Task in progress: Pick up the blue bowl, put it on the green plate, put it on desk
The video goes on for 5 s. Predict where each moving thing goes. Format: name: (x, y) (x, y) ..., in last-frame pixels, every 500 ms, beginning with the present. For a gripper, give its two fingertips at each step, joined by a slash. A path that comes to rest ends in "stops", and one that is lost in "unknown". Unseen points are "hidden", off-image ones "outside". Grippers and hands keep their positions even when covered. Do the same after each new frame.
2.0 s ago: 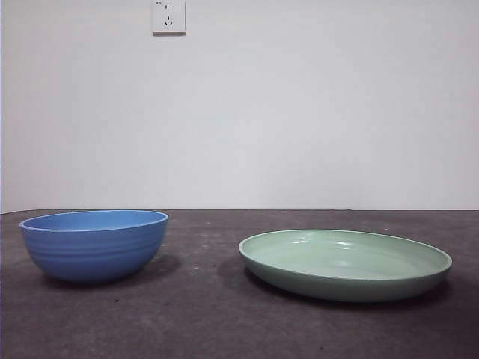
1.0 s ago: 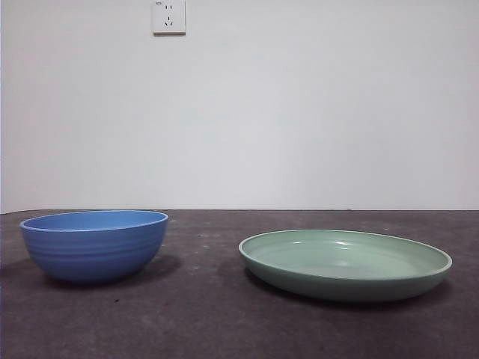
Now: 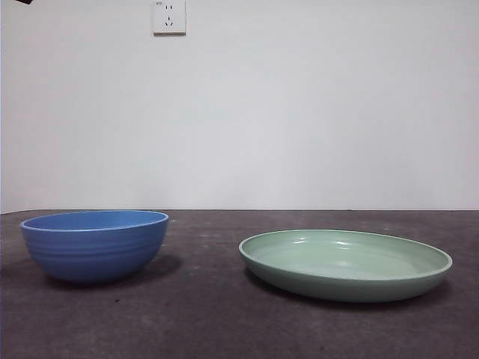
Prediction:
blue bowl: (94, 245) (94, 245) (94, 245) (94, 245) (94, 245) (94, 245) (95, 245) (103, 231) (172, 151) (320, 195) (350, 218)
left gripper: (31, 2)/(28, 4) (23, 12)/(19, 15) (8, 31)/(4, 37) outside (71, 135)/(1, 170) (80, 211)/(12, 248) (61, 240)/(33, 250) (61, 231)/(50, 232) (124, 154)/(116, 155) (266, 189)/(259, 190) (298, 210)/(291, 211)

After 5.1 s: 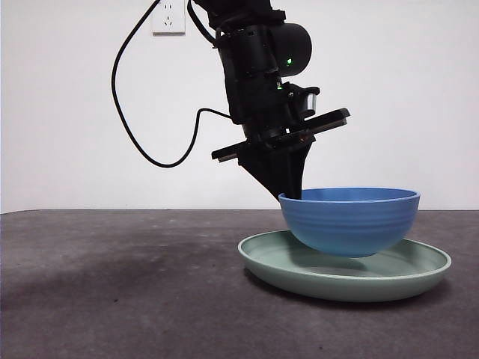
blue bowl: (350, 221) (351, 234) (352, 241) (352, 241) (352, 241) (352, 241) (352, 241) (352, 241) (352, 241) (350, 241) (343, 241)
left gripper: (298, 213)/(291, 214) (298, 225)/(288, 228) (305, 167)/(258, 181) outside outside outside outside outside outside outside outside
right gripper: outside outside outside outside outside outside outside (459, 103)/(478, 108) (448, 215)/(478, 221) (423, 240)/(474, 248) (411, 252)/(441, 255)

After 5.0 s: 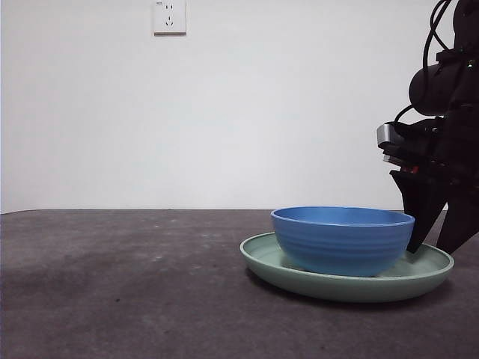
blue bowl: (343, 241) (340, 241) (334, 231) (276, 211) (207, 212) (203, 236) (202, 242) stops
green plate: (347, 266) (344, 266) (338, 257) (276, 237) (204, 238) (202, 262) (201, 267) stops
right gripper: (411, 252)/(440, 255) (412, 265)/(427, 261) (408, 253)/(421, 250) (351, 237)/(365, 235) (283, 234)/(302, 240) (271, 244)/(305, 266) (290, 172)/(338, 195) (469, 32)/(476, 52) outside outside outside

